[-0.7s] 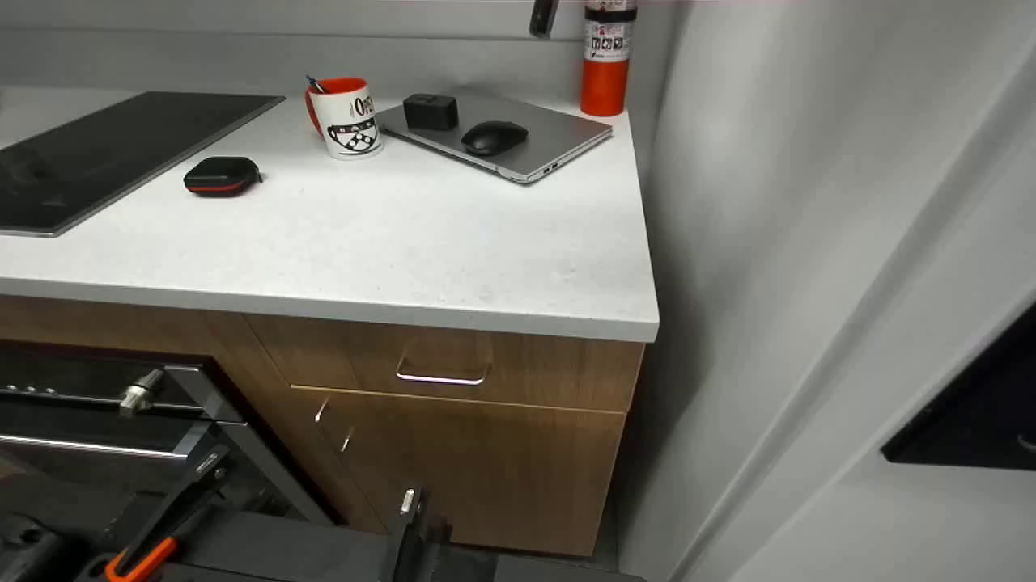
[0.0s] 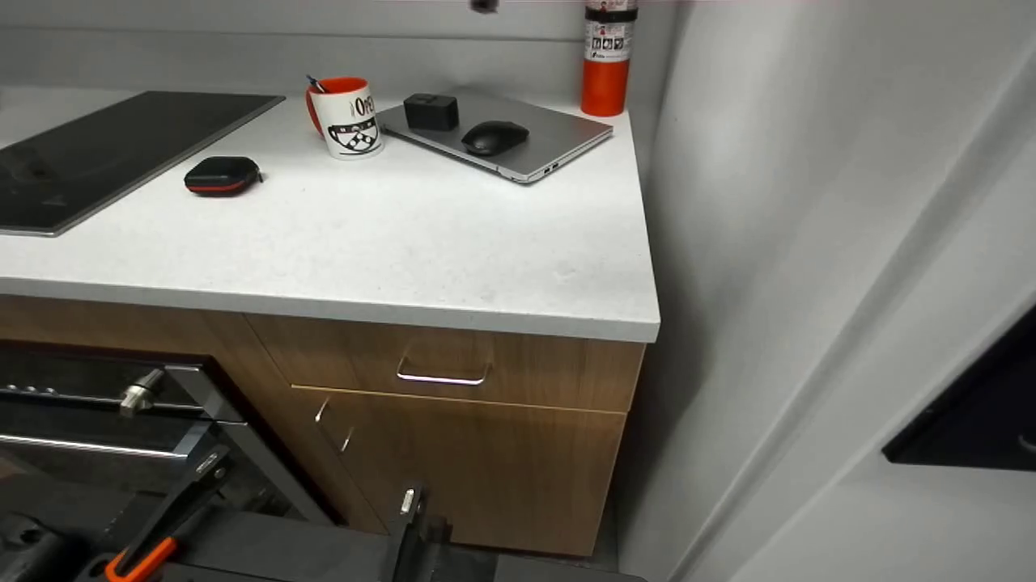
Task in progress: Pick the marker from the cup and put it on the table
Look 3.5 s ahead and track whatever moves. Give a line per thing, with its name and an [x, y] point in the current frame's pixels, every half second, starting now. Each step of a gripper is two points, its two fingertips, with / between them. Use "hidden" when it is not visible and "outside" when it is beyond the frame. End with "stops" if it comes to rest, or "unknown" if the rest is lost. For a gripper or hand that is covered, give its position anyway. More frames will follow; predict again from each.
gripper: [497, 10]/outside outside outside outside outside outside outside outside

